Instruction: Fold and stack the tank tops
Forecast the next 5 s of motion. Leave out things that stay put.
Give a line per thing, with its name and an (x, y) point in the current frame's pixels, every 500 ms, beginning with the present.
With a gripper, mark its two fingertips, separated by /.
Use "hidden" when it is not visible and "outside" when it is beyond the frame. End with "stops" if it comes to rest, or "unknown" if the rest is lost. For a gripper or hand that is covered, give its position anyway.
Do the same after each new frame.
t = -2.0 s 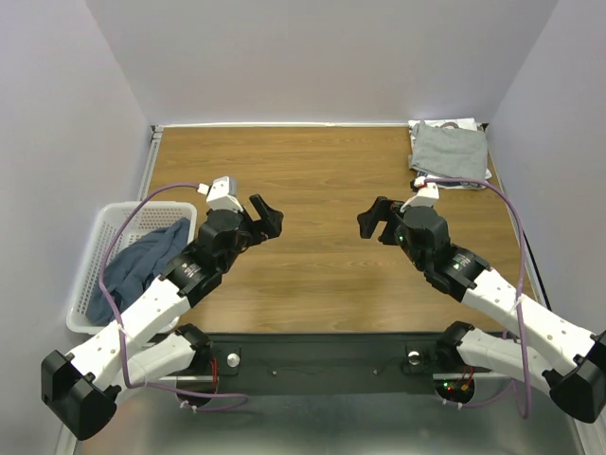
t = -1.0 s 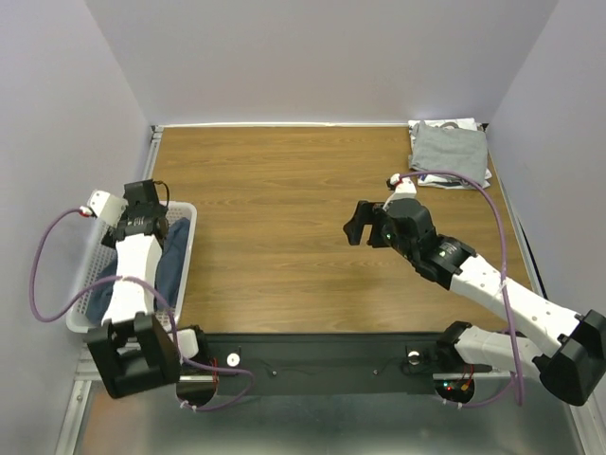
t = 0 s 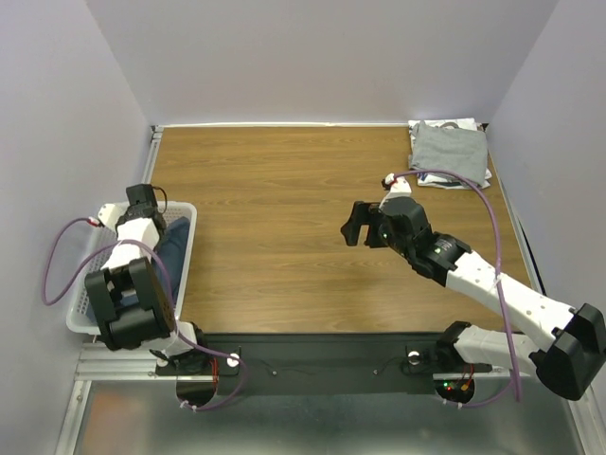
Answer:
blue tank top: (137, 269) (133, 209) (277, 128) (284, 170) (289, 207) (287, 205) (287, 205) (295, 209) (303, 213) (311, 216) (307, 217)
robot's left gripper: (151, 246)/(151, 246) (135, 128)/(135, 128) (239, 61)/(239, 61) (253, 116)/(271, 109) (258, 196)/(267, 191) (293, 269)/(310, 263) (324, 263)/(339, 256) (334, 253)/(336, 252) (274, 251)/(274, 251) (258, 266)/(258, 266) (244, 263)/(244, 263)
robot's right gripper: (342, 228)/(372, 226) (335, 208)/(366, 207) (351, 172)/(384, 175) (354, 198)/(388, 201) (348, 209)/(372, 209) (329, 206)/(349, 204) (341, 207)/(342, 207) (348, 206)/(349, 206) (393, 197)/(394, 197) (395, 228)/(414, 238) (400, 239)/(412, 246)

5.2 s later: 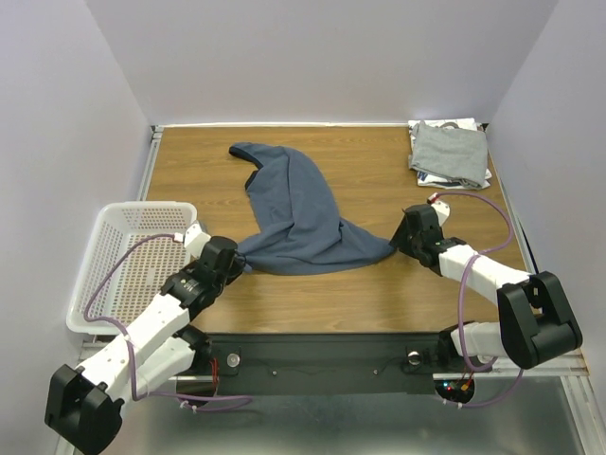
blue tank top: (305, 218) (301, 218) (301, 192) (310, 145) (318, 163) (323, 177) (325, 125) (327, 72) (328, 129) (329, 186) (330, 208)
robot's left gripper: (238, 261)/(238, 261) (238, 251)/(238, 251) (233, 192)/(233, 192) (174, 85)/(174, 85) (178, 69)/(178, 69) (227, 54)/(227, 54) outside outside (267, 228)/(267, 228) (260, 264)/(260, 264) (261, 263)/(261, 263)
robot's right gripper: (394, 238)/(409, 246) (387, 246)/(393, 249) (397, 193)/(397, 193) (507, 43)/(507, 43) (516, 31)/(516, 31) (463, 37)/(463, 37) outside (485, 4)/(485, 4) (426, 209)/(426, 209) (426, 254)/(426, 254) (426, 236)/(439, 248)

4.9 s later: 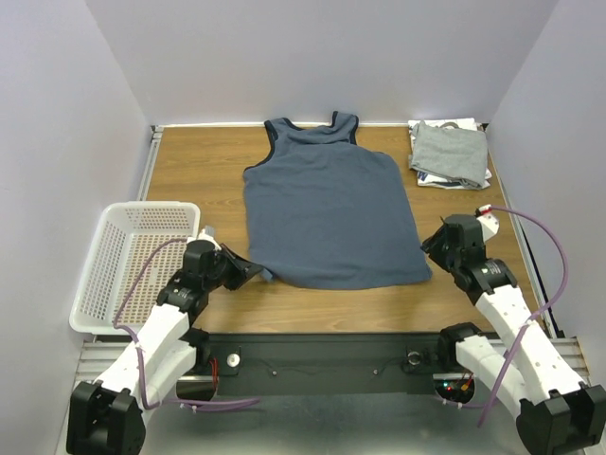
blue tank top: (330, 209) (330, 205) (327, 195) (327, 195) (326, 193) (323, 189) stops
robot's left gripper: (260, 267)/(260, 267) (263, 237)/(263, 237) (256, 197)/(256, 197) (258, 198)/(258, 198) (259, 191)/(259, 191) (256, 193)/(256, 193) (255, 194)/(255, 194) (256, 194)/(256, 194) (256, 194)/(256, 194) (256, 197)/(256, 197) (252, 207)/(252, 207)
robot's right gripper: (425, 240)/(437, 250) (420, 253)/(432, 261) (400, 246)/(419, 255) (398, 255)/(410, 263) (392, 279)/(396, 281) (397, 237)/(397, 237) (396, 226)/(409, 231) (403, 240)/(411, 243) (394, 240)/(405, 244) (402, 241)/(402, 241) (418, 223)/(418, 223)

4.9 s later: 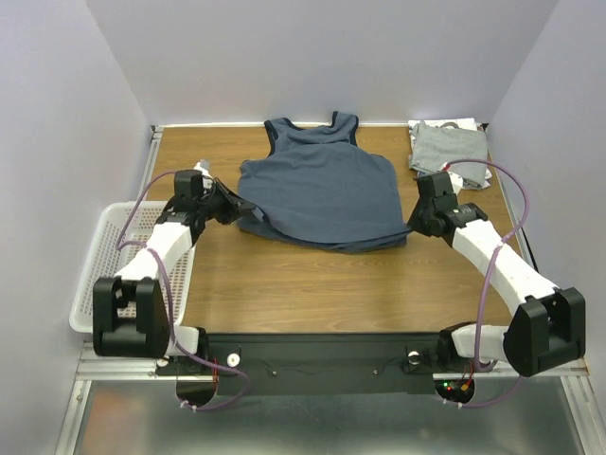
blue tank top: (322, 188) (323, 192) (323, 200) (324, 208) (324, 216) stops
robot's left gripper: (253, 206)/(253, 206) (251, 241)/(251, 241) (248, 289)/(256, 281) (243, 287)/(249, 281) (242, 288)/(248, 281) (263, 295)/(271, 290) (262, 312)/(270, 307) (259, 312)/(267, 306) (256, 308)/(264, 303) (254, 305)/(265, 299) (259, 311)/(267, 307)
robot's right gripper: (415, 225)/(415, 225) (433, 220)/(433, 220) (434, 235)/(436, 235) (428, 222)/(430, 223) (427, 219)/(429, 220) (415, 230)/(427, 236) (409, 222)/(424, 229) (408, 223)/(424, 229) (406, 221)/(422, 228) stops

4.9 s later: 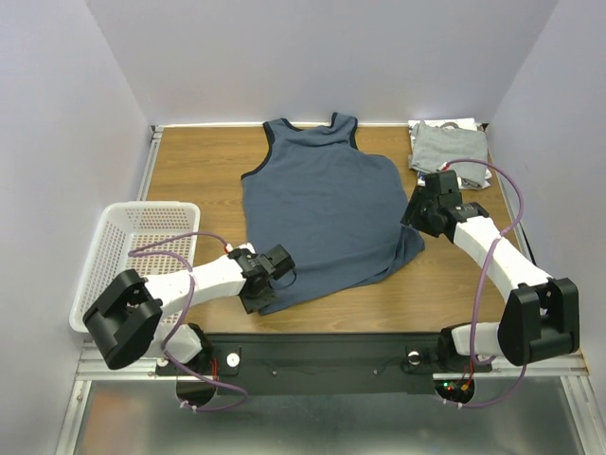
blue tank top: (324, 216) (324, 216) (324, 215) (322, 211) (323, 195) (325, 174) (322, 129) (308, 101) (319, 125) (346, 183) (342, 223)
robot's left gripper: (256, 310)/(267, 304) (263, 307)/(265, 306) (266, 302)/(267, 301) (256, 290)/(258, 289) (247, 264)/(248, 263) (248, 234)/(249, 233) (248, 62)/(249, 61) outside (234, 175)/(235, 174) (183, 147)/(184, 148) (192, 121)/(193, 120)
robot's right gripper: (403, 220)/(420, 227) (401, 219)/(418, 227) (403, 228)/(413, 232) (419, 230)/(419, 230) (440, 213)/(440, 213) (446, 186)/(446, 186) (415, 68)/(415, 68) outside (417, 153)/(417, 153) (515, 89)/(515, 89) (500, 65)/(500, 65)

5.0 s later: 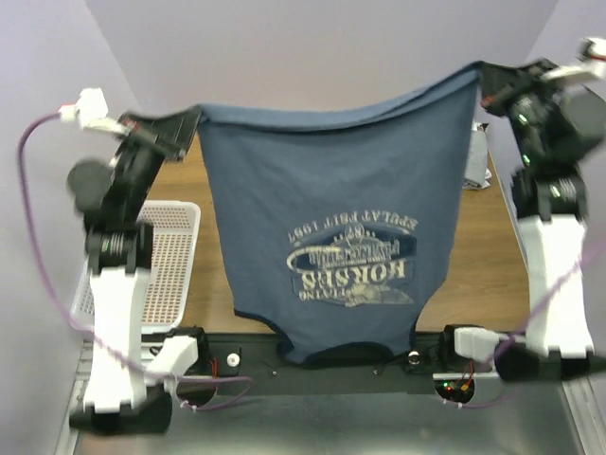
blue tank top: (341, 226) (324, 121) (312, 57) (311, 145) (315, 197) (326, 210) (330, 220) (333, 230) stops
robot's left gripper: (199, 107)/(200, 106) (223, 9)/(224, 8) (215, 44)/(216, 44) (250, 242)/(251, 240) (250, 264)/(251, 263) (261, 285)/(262, 284) (260, 295)/(262, 294) (258, 294)/(265, 288) (246, 203)/(253, 196) (246, 182)/(251, 179) (235, 187)/(241, 184)
robot's right gripper: (482, 62)/(482, 62) (442, 7)/(442, 7) (460, 26)/(460, 26) (418, 218)/(418, 218) (442, 227)/(442, 227) (458, 235)/(458, 235) (462, 240)/(463, 241) (457, 228)/(475, 241) (387, 229)/(404, 235) (297, 294)/(310, 290) (272, 323)/(281, 318)

